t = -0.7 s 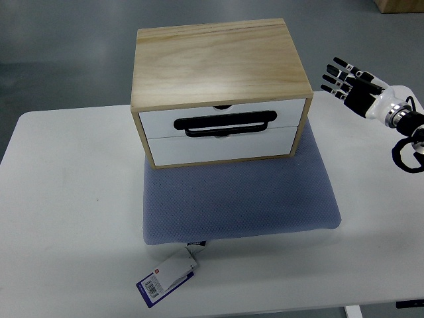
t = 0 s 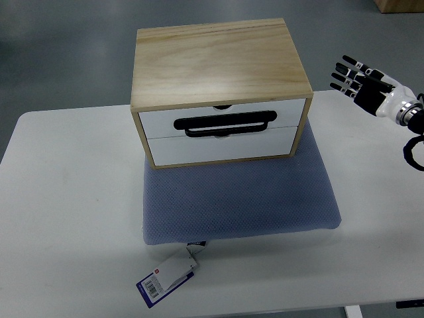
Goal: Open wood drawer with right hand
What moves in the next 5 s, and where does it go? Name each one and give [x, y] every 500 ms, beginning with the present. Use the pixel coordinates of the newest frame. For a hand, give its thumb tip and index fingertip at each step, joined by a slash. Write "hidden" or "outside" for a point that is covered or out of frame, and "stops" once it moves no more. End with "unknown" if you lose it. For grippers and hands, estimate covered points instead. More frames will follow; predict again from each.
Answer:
black and white five-fingered robot hand: [356, 78]/[344, 58] [366, 60]/[355, 34] [376, 42]/[367, 10] [345, 75]/[319, 15] [289, 133]/[245, 71] [263, 162]/[215, 111] [255, 172]/[210, 126] [254, 170]/[211, 125] [254, 169]/[212, 125] [253, 170]/[212, 127] [253, 173]/[211, 130]

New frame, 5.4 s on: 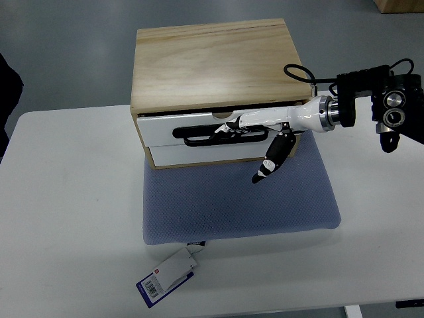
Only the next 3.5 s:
white-front wooden drawer with black handle: [224, 125] [225, 132] [227, 137] stops
black and white five-fingered robot hand: [253, 182]/[209, 139] [259, 197]/[211, 154] [265, 209]/[213, 166] [272, 211]/[220, 166] [286, 165]/[237, 115] [317, 88]/[282, 47] [354, 35]/[336, 12] [357, 46]/[346, 31]

